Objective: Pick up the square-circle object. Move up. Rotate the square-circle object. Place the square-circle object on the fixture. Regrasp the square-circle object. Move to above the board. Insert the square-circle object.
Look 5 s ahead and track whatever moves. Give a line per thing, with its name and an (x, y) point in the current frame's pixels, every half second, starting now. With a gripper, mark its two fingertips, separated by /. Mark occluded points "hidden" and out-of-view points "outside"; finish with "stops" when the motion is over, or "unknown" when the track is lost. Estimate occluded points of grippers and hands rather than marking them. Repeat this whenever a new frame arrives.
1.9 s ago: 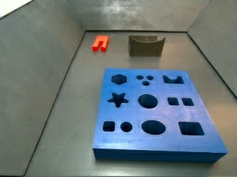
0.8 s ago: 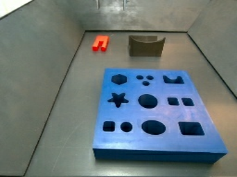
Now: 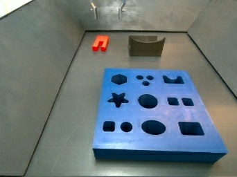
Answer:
red two-pronged square-circle peg: (101, 43) (101, 43) (101, 43) (101, 43) (101, 43) (100, 43) (100, 43) (100, 43) (100, 33) (99, 28) (97, 24)
gripper: (119, 19)/(99, 19) (118, 23)/(98, 22) (114, 30)/(95, 29) (113, 36)/(94, 35) (111, 42)/(93, 41) (106, 42)/(98, 42) (107, 42)/(99, 41) (107, 42)/(99, 41) (106, 33)/(98, 32) (111, 23)/(101, 23) (110, 23)/(102, 22)

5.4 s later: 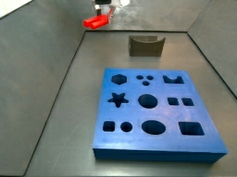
red two-pronged square-circle peg: (96, 21) (96, 20) (96, 19) (97, 18) (98, 17) (101, 17) (103, 17) (104, 17) (104, 25) (105, 35) (106, 40)
gripper: (109, 23)/(102, 21) (108, 24)/(104, 21) (106, 24)/(105, 21) (105, 24)/(107, 21) (103, 24)/(108, 21) (102, 24)/(110, 21) (101, 23)/(110, 22) (101, 22)/(111, 22) (101, 32)/(110, 31) (102, 43)/(110, 43) (97, 42)/(116, 41)

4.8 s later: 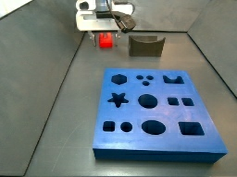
gripper: (97, 45)/(116, 45) (97, 35)/(116, 34) (95, 21)/(117, 20) (95, 23)/(115, 19) (97, 25)/(113, 19) (100, 26)/(110, 18) (104, 26)/(107, 18) (108, 26)/(103, 18) (111, 25)/(100, 19) (114, 24)/(97, 20) (116, 22)/(95, 21)

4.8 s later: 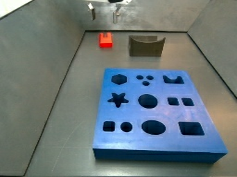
red two-pronged square-circle peg: (106, 40) (106, 40) (106, 40) (106, 40) (106, 40) (104, 28) (104, 17) (103, 1) (104, 0) (115, 4) (126, 6)
gripper: (115, 23)/(96, 21) (116, 22)/(95, 22) (115, 29)/(95, 29) (115, 41)/(96, 41) (110, 44)/(102, 44) (110, 34)/(101, 34) (110, 22)/(101, 23) (110, 6)/(100, 6) (111, 5)/(100, 5) (123, 11)/(111, 10) (133, 13)/(121, 12)

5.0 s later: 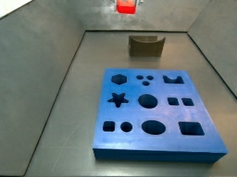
red two-pronged square-circle peg: (126, 6) (136, 2) (147, 3) (149, 5) (146, 23) (146, 39) (146, 40) stops
gripper: (133, 13)/(121, 12) (144, 7)/(132, 7) (155, 5)/(143, 6) (157, 5)/(145, 6) (154, 25)/(144, 25) (153, 40)/(144, 39) (158, 40)/(139, 40) (164, 27)/(140, 27) (167, 9)/(142, 10) (171, 1)/(143, 0) (170, 2)/outside

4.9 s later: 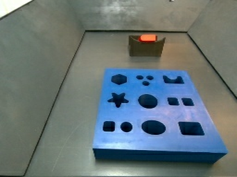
red two-pronged square-circle peg: (146, 42) (146, 42) (146, 42) (146, 42) (146, 42) (146, 42) (146, 42) (146, 42) (139, 29) (131, 16) (127, 9)
gripper: (170, 2)/outside (169, 2)/outside outside outside outside (161, 6)/(137, 4) (158, 24)/(135, 24) (156, 38)/(135, 39) (149, 38)/(140, 38) (139, 22)/(129, 22) (127, 2)/(116, 2)

